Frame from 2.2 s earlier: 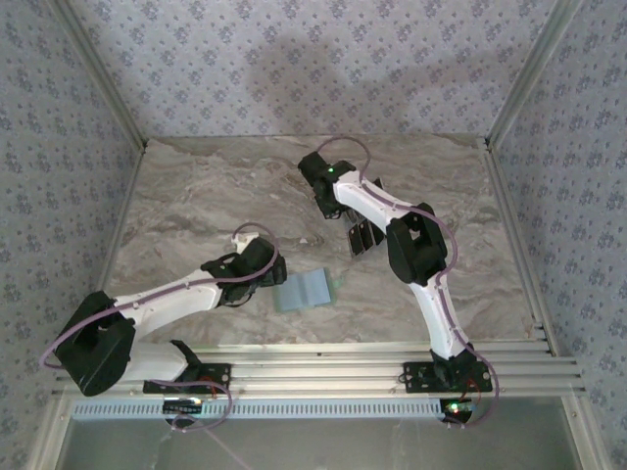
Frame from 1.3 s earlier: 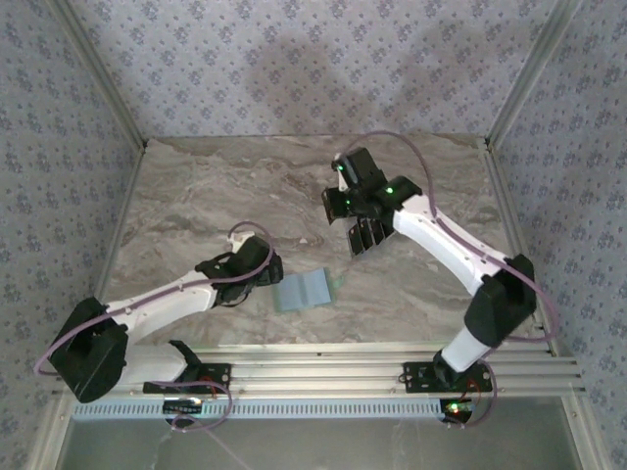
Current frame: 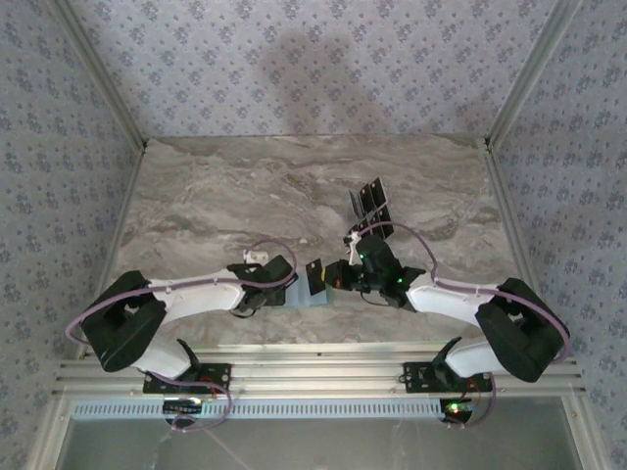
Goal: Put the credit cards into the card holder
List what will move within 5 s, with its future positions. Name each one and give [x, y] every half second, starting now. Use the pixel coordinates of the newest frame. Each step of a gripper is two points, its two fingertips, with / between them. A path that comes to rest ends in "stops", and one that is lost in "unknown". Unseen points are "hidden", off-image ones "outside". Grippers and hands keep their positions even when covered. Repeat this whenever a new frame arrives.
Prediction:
black credit card: [315, 277] [313, 276] [311, 279] [310, 281] [306, 282] [303, 283] stops
robot's left gripper: [238, 290]/[273, 290] [238, 279]/[274, 276] [242, 283]/[277, 283] [237, 290]/[271, 288] stops
robot's right gripper: [323, 275]/[323, 275] [320, 273]/[321, 273] [316, 277]/[316, 277] [317, 280]/[318, 280] [313, 280]/[314, 281] [310, 282]/[310, 282] [309, 281]/[309, 281] [311, 284]/[312, 284] stops

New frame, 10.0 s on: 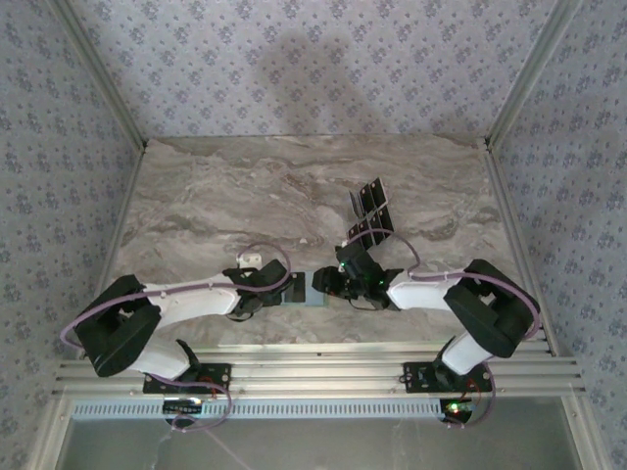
black credit card: [295, 287] [293, 288] [292, 288] [287, 288] [283, 289] stops
robot's right gripper: [314, 282]/[324, 284] [306, 279]/[307, 280] [304, 286]/[305, 286] [298, 287]/[298, 287] [298, 289]/[299, 289] [309, 288]/[310, 288] [297, 284]/[298, 284] [297, 289]/[298, 289] [291, 288]/[292, 288] [289, 281]/[294, 280] [296, 277]/[309, 276]

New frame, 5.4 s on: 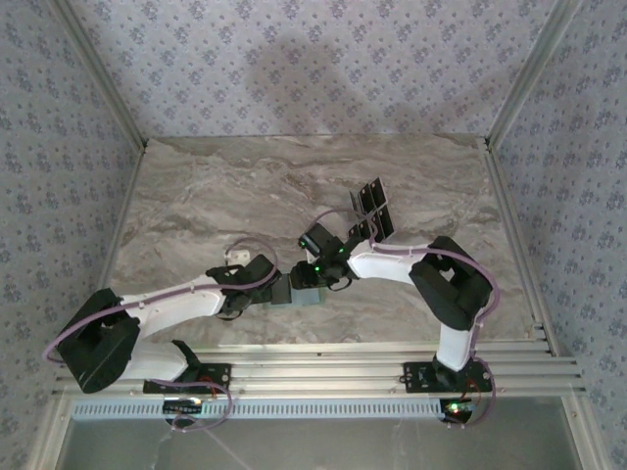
robot's left gripper: [224, 290]/[259, 285] [228, 287]/[263, 283] [246, 292]/[279, 292] [254, 296]/[287, 298] [258, 292]/[291, 295] [254, 294]/[286, 296] [253, 294]/[286, 296] [244, 287]/[277, 286] [228, 291]/[262, 287] [229, 290]/[264, 286] [225, 277]/[261, 271]
robot's right gripper: [296, 283]/[309, 281] [284, 283]/[298, 283] [283, 282]/[296, 283] [283, 282]/[296, 283] [282, 282]/[296, 283] [294, 279]/[307, 281] [294, 282]/[308, 284] [275, 276]/[289, 278] [257, 281]/[272, 282] [312, 228]/[327, 228] [350, 221]/[360, 219]

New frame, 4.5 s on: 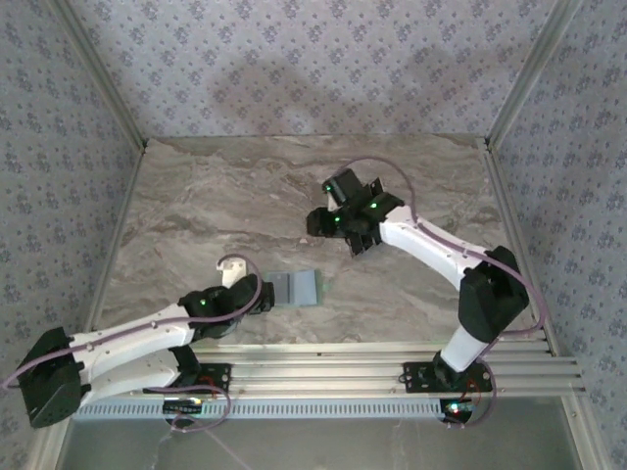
black credit card: hidden hidden [356, 205] [354, 203] [351, 200] [341, 204] [322, 232] [306, 281] [301, 281] [296, 283] [293, 285]
robot's left gripper: [229, 291]/[264, 287] [225, 277]/[261, 271] [227, 280]/[262, 275] [229, 279]/[264, 275] [229, 279]/[264, 275] [231, 277]/[266, 273] [237, 279]/[272, 279] [234, 283]/[269, 286] [231, 287]/[266, 286] stops
robot's right gripper: [310, 228]/[326, 229] [350, 222]/[361, 219] [347, 200]/[355, 197] [351, 197]/[356, 195] [353, 197]/[353, 197] [347, 179]/[348, 178] [327, 235]/[328, 235] [309, 273]/[310, 273] [304, 275]/[305, 275] [302, 277]/[302, 277] [297, 278]/[297, 279]

